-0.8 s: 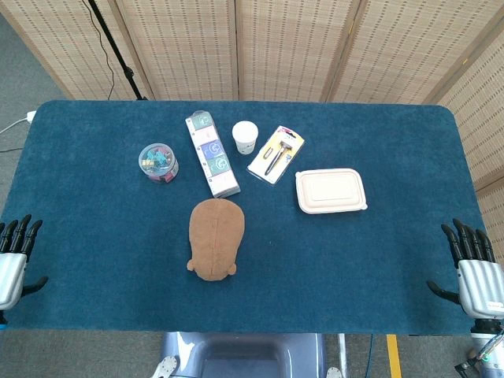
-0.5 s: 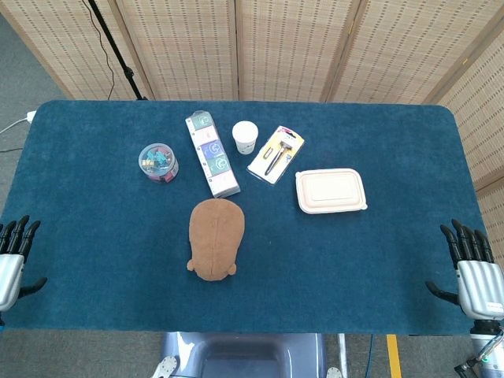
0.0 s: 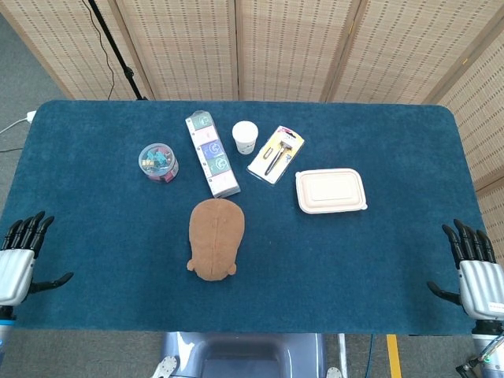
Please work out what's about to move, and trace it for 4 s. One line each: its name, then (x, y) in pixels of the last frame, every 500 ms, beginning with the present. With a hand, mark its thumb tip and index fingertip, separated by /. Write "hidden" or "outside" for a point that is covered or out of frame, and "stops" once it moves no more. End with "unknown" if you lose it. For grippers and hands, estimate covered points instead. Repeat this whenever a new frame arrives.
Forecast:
left robot hand: (72, 274)/(54, 217) (119, 251)/(101, 198) (191, 235)/(184, 191) (235, 220)/(225, 178) (253, 223)/(244, 186) (257, 228)/(249, 191) (241, 220)/(233, 175) (209, 218)/(198, 165) (126, 235)/(106, 179)

